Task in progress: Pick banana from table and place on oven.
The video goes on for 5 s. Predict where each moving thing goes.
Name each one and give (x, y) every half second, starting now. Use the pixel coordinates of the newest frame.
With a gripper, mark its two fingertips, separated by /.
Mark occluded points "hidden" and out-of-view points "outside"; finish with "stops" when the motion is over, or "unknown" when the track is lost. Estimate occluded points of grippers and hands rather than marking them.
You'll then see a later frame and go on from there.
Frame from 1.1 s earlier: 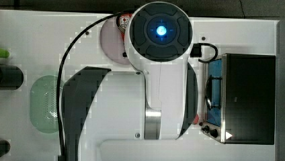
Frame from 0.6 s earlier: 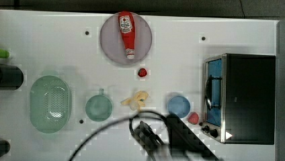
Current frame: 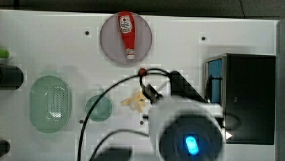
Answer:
peeled yellow banana: (135, 101) (135, 101) (135, 101) (135, 101) (135, 101) hidden hidden hidden (158, 88) hidden hidden
gripper: (175, 120)/(154, 96) (158, 114)/(142, 99) (153, 98)/(138, 84) (147, 107)/(135, 93) (142, 108)/(132, 98) (138, 101)/(133, 96) (140, 97)/(135, 91) (145, 86)/(139, 79) (162, 91)/(156, 81) (218, 91)/(210, 81) (264, 102)/(255, 94)

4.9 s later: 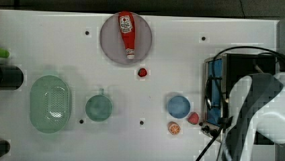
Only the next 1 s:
gripper: (256, 100)/(248, 92) (279, 114)/(267, 103) (283, 117)/(262, 100)

